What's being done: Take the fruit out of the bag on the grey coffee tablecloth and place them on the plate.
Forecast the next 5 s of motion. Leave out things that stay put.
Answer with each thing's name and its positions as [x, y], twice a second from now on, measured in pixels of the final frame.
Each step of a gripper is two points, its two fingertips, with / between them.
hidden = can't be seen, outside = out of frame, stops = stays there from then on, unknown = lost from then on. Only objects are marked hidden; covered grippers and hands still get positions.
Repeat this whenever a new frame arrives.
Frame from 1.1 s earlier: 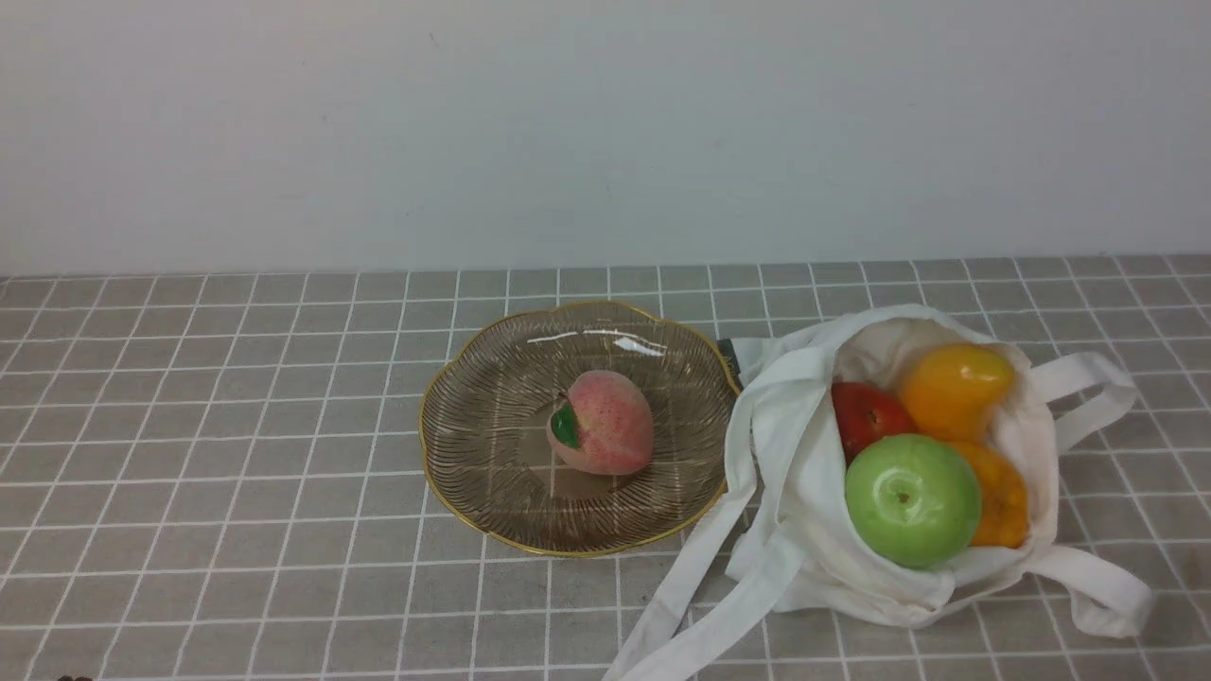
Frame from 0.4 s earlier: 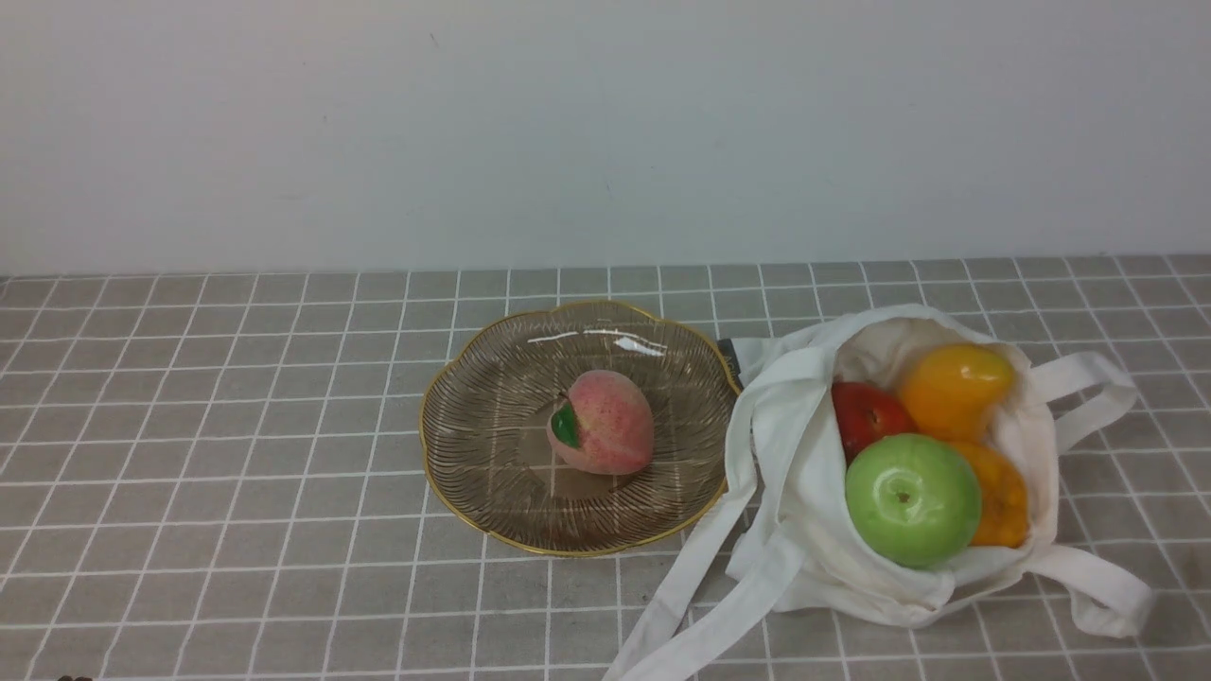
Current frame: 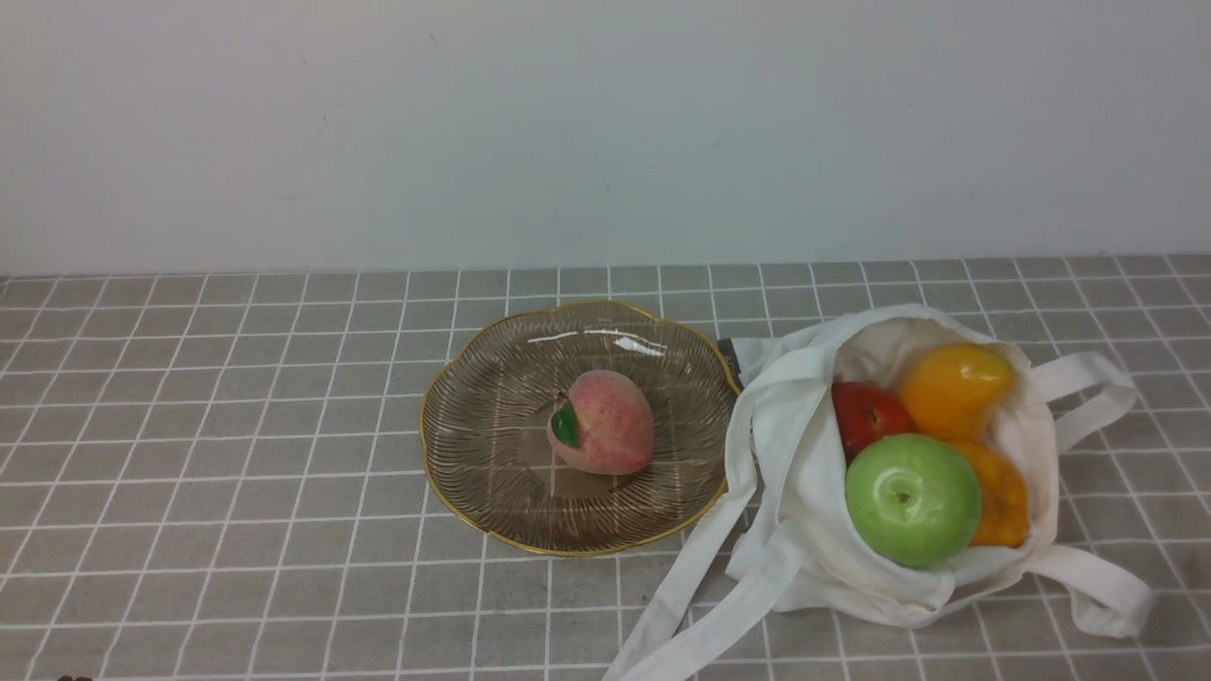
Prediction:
green apple: [914, 499] [914, 499] [914, 499] [914, 500] [917, 506] [921, 511] [928, 491] [953, 430] [807, 426] [598, 442] [565, 469]
pink peach with green leaf: [602, 424] [602, 424] [602, 424] [602, 424] [602, 424] [602, 424] [602, 424] [602, 424] [602, 423] [602, 422] [612, 397]
robot's right gripper: outside outside outside outside [1037, 499]/[1060, 500] [892, 480]/[992, 457] [882, 498]/[970, 480] [912, 428]/[1006, 406] [667, 400]/[746, 374] [559, 452]/[626, 400] [560, 454]/[633, 390]

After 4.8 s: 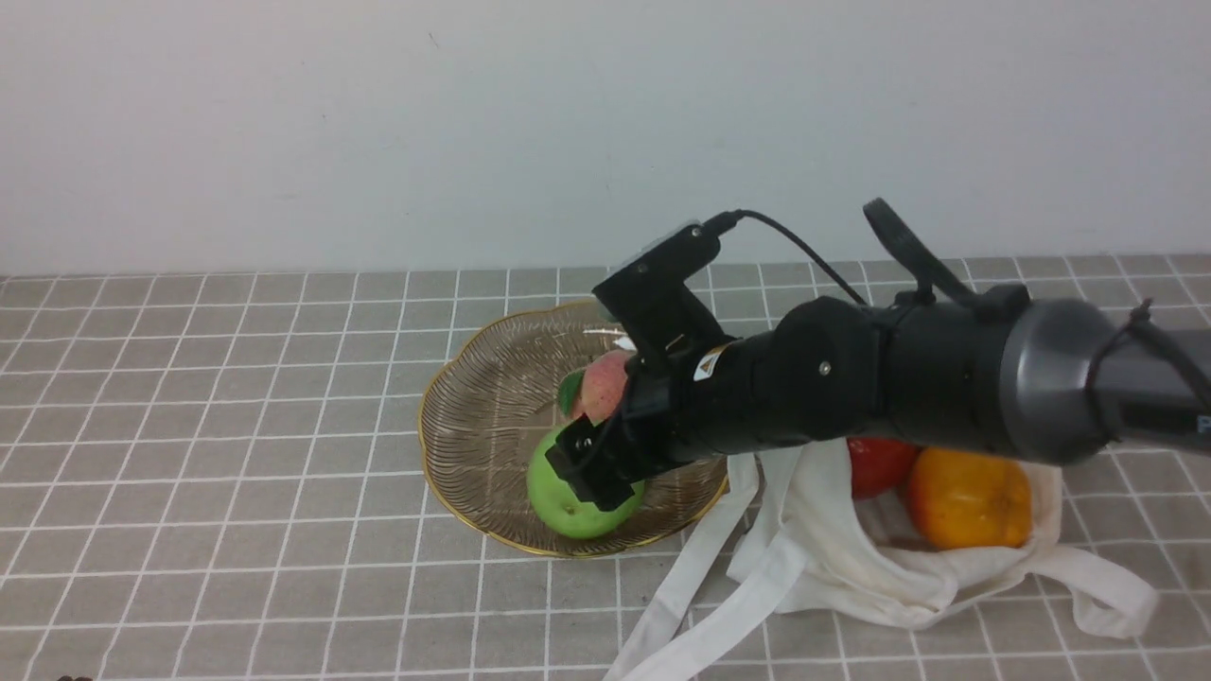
green apple: [585, 481] [526, 446] [501, 390] [500, 374] [493, 377] [490, 390] stops
robot's right gripper: [559, 460]/[632, 400] [617, 415]/[678, 344] [1165, 392]/[1177, 378] outside [1145, 587]/[1145, 587] [1141, 596]/[1141, 596] outside outside outside stops

